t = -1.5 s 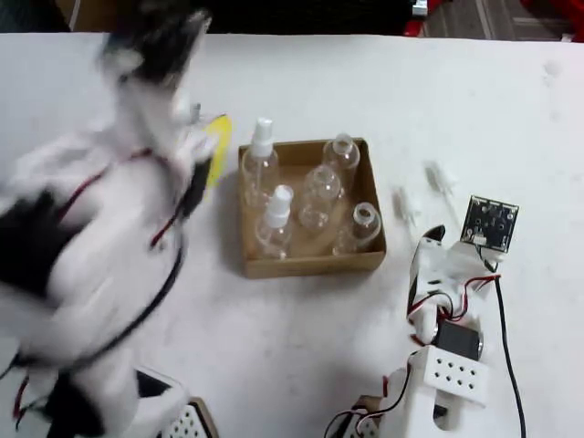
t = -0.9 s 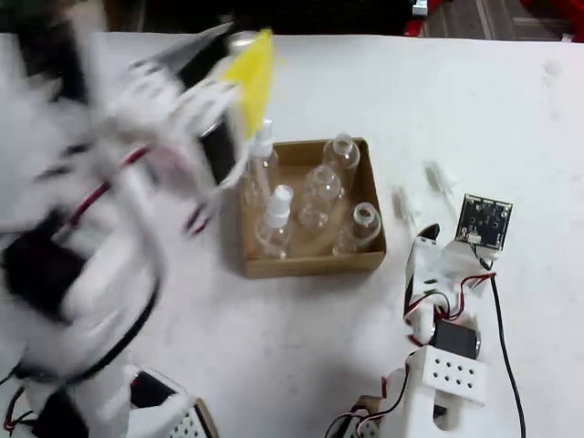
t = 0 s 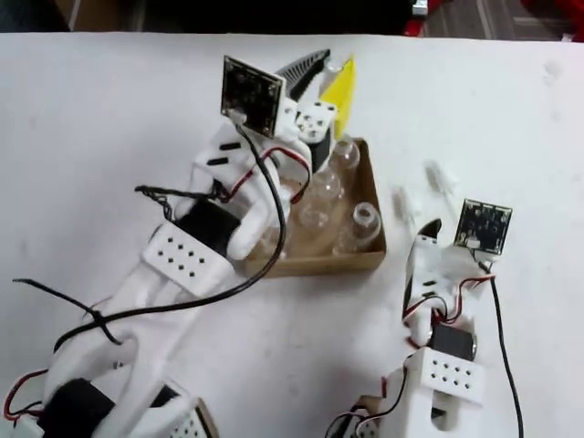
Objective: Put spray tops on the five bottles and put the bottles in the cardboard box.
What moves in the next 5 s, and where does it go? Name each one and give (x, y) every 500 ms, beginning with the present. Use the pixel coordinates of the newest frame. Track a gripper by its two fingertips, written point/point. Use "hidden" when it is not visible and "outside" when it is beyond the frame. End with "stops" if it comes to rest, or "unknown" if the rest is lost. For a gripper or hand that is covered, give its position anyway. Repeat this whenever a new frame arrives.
white spray top: (328, 87) (333, 116) (338, 145) (336, 158) (333, 166) (329, 175) stops
left gripper: (328, 51)/(352, 56) (336, 84)/(357, 92) (343, 117)/(361, 128) (295, 126)/(320, 135) (232, 128)/(268, 135) (170, 131)/(215, 135) (145, 169)/(184, 167) (130, 200)/(164, 194) (152, 204)/(189, 204) (158, 206)/(193, 207) (158, 206)/(193, 207)
right gripper: (439, 219)/(472, 223) (440, 219)/(473, 223) (441, 219)/(474, 223) (442, 219)/(474, 223) (442, 219)/(474, 223) (442, 219)/(474, 223) (452, 203)/(485, 205) (459, 189)/(492, 191) (450, 184)/(481, 185) (440, 183)/(464, 184) (451, 166)/(471, 168)

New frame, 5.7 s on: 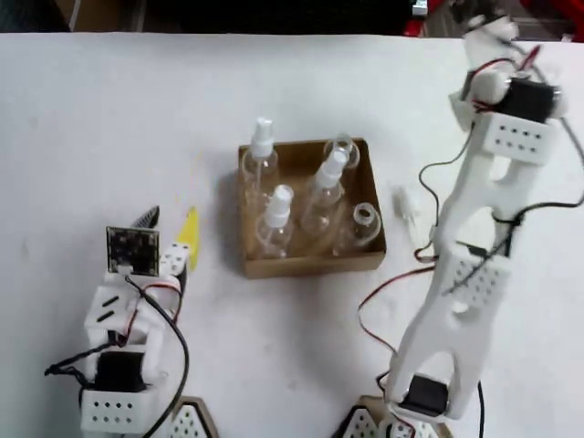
white spray top: hidden (482, 132) (456, 91) (416, 45) (390, 38) (384, 42) (383, 47) (382, 58) (372, 74) (361, 90) (352, 104)
right gripper: (474, 137)/(489, 139) (476, 116)/(495, 117) (452, 63)/(472, 66) (414, 14)/(434, 20) (391, 8)/(412, 15) (388, 12)/(407, 19) (386, 18)/(405, 25) (384, 33)/(402, 38) (372, 49)/(390, 54) (360, 66)/(377, 69) (349, 81)/(366, 82)

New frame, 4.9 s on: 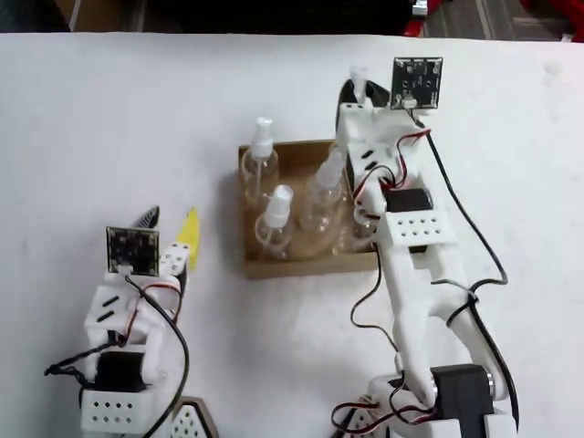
white spray top: (353, 103) (349, 108) (346, 114) (323, 120) (287, 127) (280, 129) stops
clear plastic bottle: (341, 168) (341, 171) (341, 174) (336, 177) (327, 180) (326, 181) (326, 181) (321, 186) stops
right gripper: (350, 79)/(367, 81) (344, 85)/(362, 85) (345, 92)/(376, 88) (352, 90)/(390, 86) (361, 83)/(400, 80) (354, 107)/(391, 105) (318, 138)/(351, 131) (296, 161)/(325, 148) (297, 167)/(324, 153) stops

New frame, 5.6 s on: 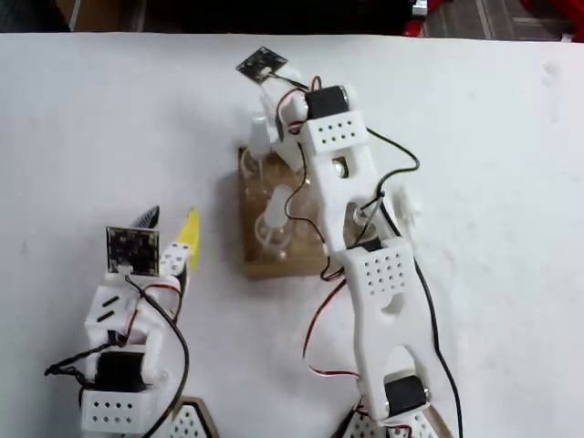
white spray top: (326, 183) (326, 183) (326, 183) (324, 184) (322, 186) (321, 187) (319, 190) (319, 193) (320, 195) stops
white spray top: (274, 128) (274, 124) (272, 123) (269, 124) (266, 125) (263, 127) (262, 129) (260, 131) (261, 134) (268, 131) (284, 106)
clear plastic bottle: (318, 190) (320, 188) (317, 192) (315, 198) (313, 203) (312, 208) (310, 215) (310, 223) (313, 228) stops
clear plastic bottle: (318, 213) (318, 213) (318, 213) (317, 214) (315, 216) (314, 218) (313, 220) (311, 223) stops
right gripper: (297, 171)/(319, 158) (301, 169)/(323, 158) (296, 172)/(319, 161) (292, 176)/(314, 164) (288, 179)/(310, 167) (284, 182)/(306, 170) (284, 184)/(302, 173) (286, 181)/(299, 172) (293, 172)/(303, 165) (302, 163)/(312, 157) (316, 155)/(326, 150)

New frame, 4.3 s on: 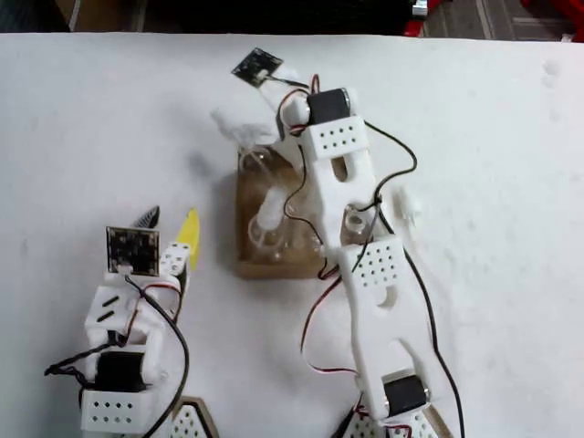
white spray top: (266, 136) (275, 119) (297, 86) (308, 38) (438, 32) (553, 91) (478, 163) (493, 162) stops
white spray top: (411, 215) (411, 215) (411, 215) (411, 215) (411, 215) (411, 215) (411, 215) (411, 215) (411, 215) (411, 215) (416, 202)
right gripper: (299, 166)/(309, 160) (309, 159)/(319, 153) (328, 150)/(338, 145) (347, 137)/(358, 134) (436, 68)/(449, 68) (553, 146)/(564, 150) (506, 210)/(516, 214) (513, 214)/(531, 224) (507, 206)/(528, 216) (500, 198)/(526, 209) (488, 177)/(516, 186)

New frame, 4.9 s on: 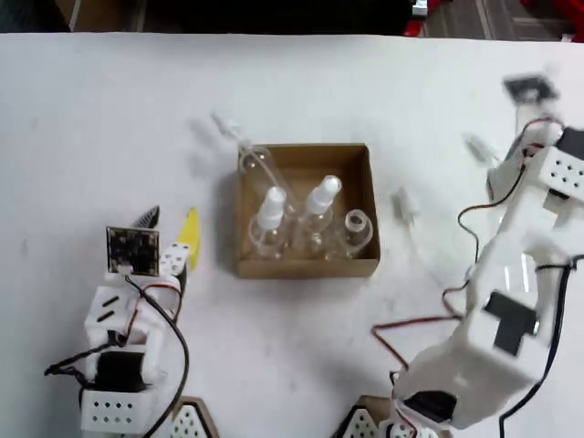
white spray top: (411, 215) (438, 146) (411, 112) (368, 113) (361, 129) (359, 135) (357, 142) (356, 146) (356, 148) (357, 157) (359, 167)
right gripper: (495, 192)/(524, 203) (460, 117)/(485, 120) (408, 81)/(430, 82) (365, 86)/(386, 86) (355, 104)/(376, 103) (351, 111)/(372, 110) (347, 118)/(368, 117) (346, 123)/(366, 122) (347, 124)/(368, 123) (348, 127)/(376, 125) (349, 130)/(383, 127)

